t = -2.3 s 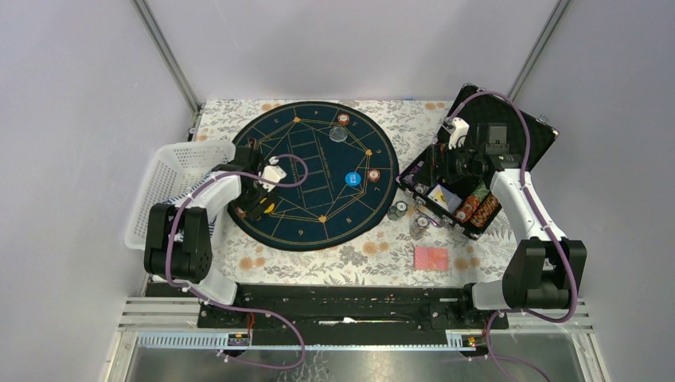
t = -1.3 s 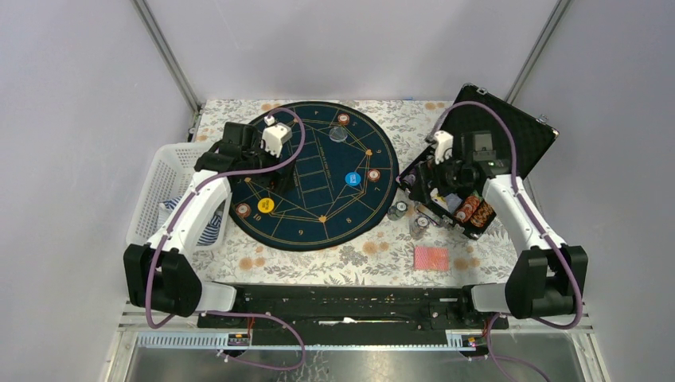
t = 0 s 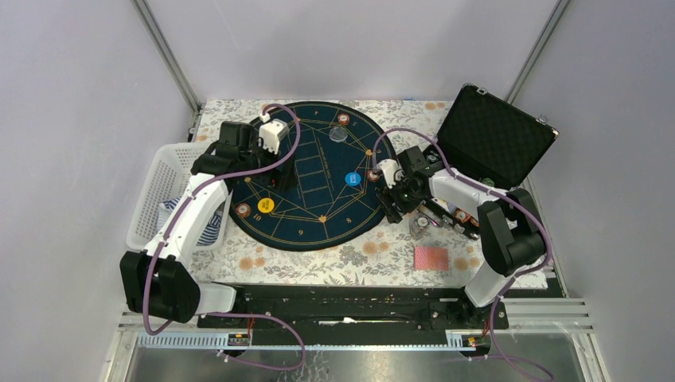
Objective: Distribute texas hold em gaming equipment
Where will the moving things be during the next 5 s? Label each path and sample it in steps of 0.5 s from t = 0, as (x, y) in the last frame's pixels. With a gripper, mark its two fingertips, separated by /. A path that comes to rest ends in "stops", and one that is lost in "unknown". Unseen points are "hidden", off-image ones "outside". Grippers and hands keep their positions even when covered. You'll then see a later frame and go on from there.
short green poker chip stack: hidden hidden hidden hidden (371, 199) (358, 212) stops
left gripper: (265, 186)/(286, 190) (265, 186)/(286, 190) (263, 185)/(284, 188) (254, 178)/(276, 179) (246, 173)/(268, 171) (242, 173)/(264, 171) (242, 173)/(264, 171) (246, 176)/(267, 176) (257, 183)/(278, 187) (261, 179)/(282, 182) (256, 175)/(277, 175)
right gripper: (384, 204)/(395, 222) (386, 206)/(395, 220) (382, 203)/(390, 215) (358, 180)/(366, 190) (333, 164)/(342, 173) (309, 185)/(319, 193) (311, 190)/(320, 199) (321, 183)/(339, 200) (371, 183)/(384, 201) (356, 196)/(373, 213) (346, 206)/(363, 220)

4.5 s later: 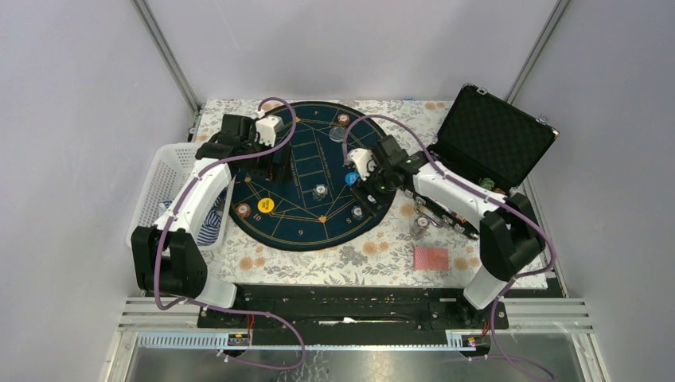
short green poker chip stack: (358, 212) (358, 212) hidden hidden hidden hidden (366, 196) stops
left gripper: (262, 179)/(283, 183) (256, 175)/(277, 175) (256, 175)/(278, 175) (256, 175)/(278, 175) (256, 175)/(278, 175) (259, 176)/(281, 177) (270, 180)/(291, 184) (300, 186)/(318, 194) (314, 190)/(324, 196) (304, 185)/(314, 190) (262, 204)/(273, 208)
right gripper: (356, 195)/(373, 212) (346, 206)/(363, 220) (349, 207)/(362, 218) (355, 202)/(365, 211) (367, 184)/(374, 194) (362, 186)/(371, 197) (360, 171)/(372, 190) (401, 164)/(405, 185) (409, 161)/(410, 183) stops

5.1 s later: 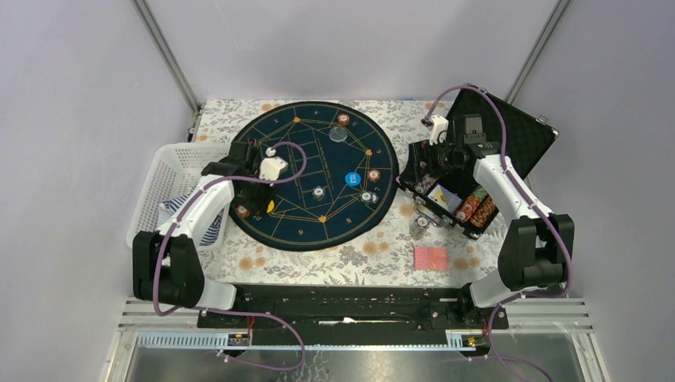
left gripper: (252, 209)/(263, 213) (251, 215)/(261, 220) (249, 217)/(261, 223) (268, 199)/(285, 208) (297, 189)/(312, 198) (315, 177)/(328, 185) (328, 153)/(340, 158) (341, 129)/(353, 132) (346, 126)/(357, 129) stops

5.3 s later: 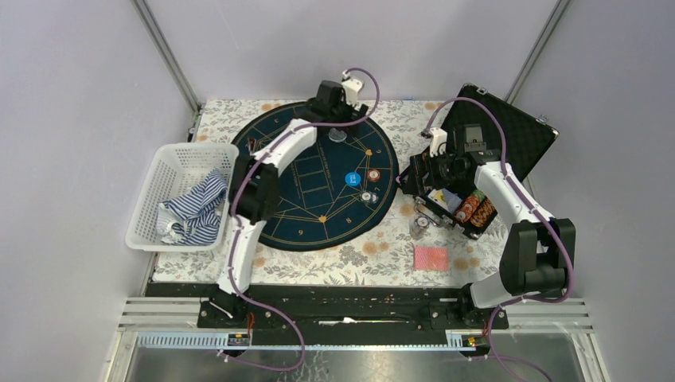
purple poker chip stack: (418, 229) (418, 229) hidden hidden hidden hidden hidden hidden hidden hidden (319, 192)
purple poker chip stack: (421, 225) (421, 225) hidden hidden hidden hidden hidden hidden hidden hidden (319, 186)
short purple poker chip stack: (422, 222) (422, 222) hidden hidden hidden hidden hidden hidden hidden hidden (335, 207)
left gripper: (340, 125)/(360, 131) (301, 153)/(321, 158) (284, 182)/(304, 189) (282, 187)/(302, 193) (281, 187)/(301, 193) (279, 186)/(299, 192) (272, 183)/(293, 186) (254, 174)/(276, 173) (244, 169)/(266, 167) (237, 167)/(260, 164) (237, 166)/(260, 163)
right gripper: (409, 171)/(410, 193) (408, 176)/(412, 197) (409, 208)/(422, 229) (404, 216)/(420, 237) (408, 222)/(418, 236) (407, 223)/(416, 235) (394, 212)/(403, 223) (359, 188)/(368, 198) (329, 189)/(338, 197) (310, 188)/(322, 197) (304, 185)/(322, 199)

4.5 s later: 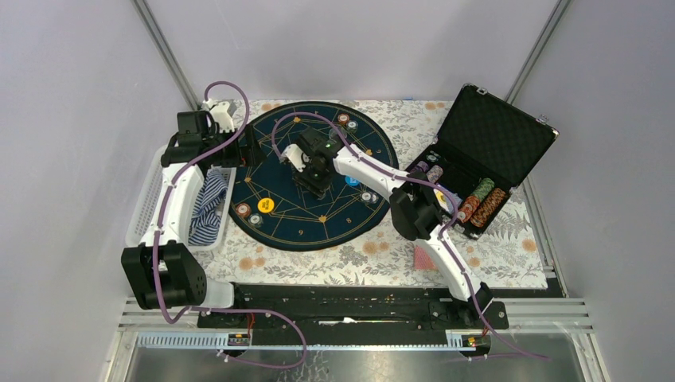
short purple poker chip stack: hidden (335, 207) (335, 207) hidden hidden hidden hidden hidden hidden (362, 132) hidden
right gripper: (310, 188)/(322, 197) (304, 185)/(322, 199) (310, 190)/(330, 205) (319, 197)/(338, 211) (326, 202)/(339, 212) (334, 195)/(344, 203) (357, 135)/(364, 145) (360, 121)/(368, 132) (356, 123)/(367, 136) (350, 128)/(363, 143) (328, 150)/(342, 168)

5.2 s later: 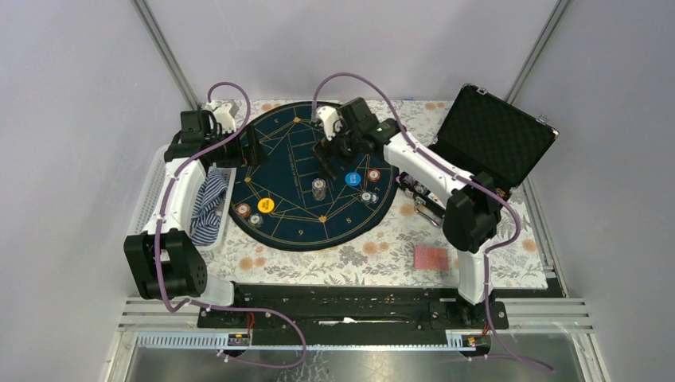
purple poker chip stack: (319, 186) hidden hidden hidden hidden hidden hidden hidden hidden hidden (387, 171)
right gripper: (319, 158)/(333, 178) (313, 174)/(327, 191) (314, 179)/(325, 192) (326, 188)/(336, 198) (347, 201)/(357, 211) (359, 190)/(368, 200) (377, 166)/(385, 176) (381, 167)/(388, 177) (382, 166)/(389, 177) (377, 150)/(386, 166) (372, 135)/(384, 155)

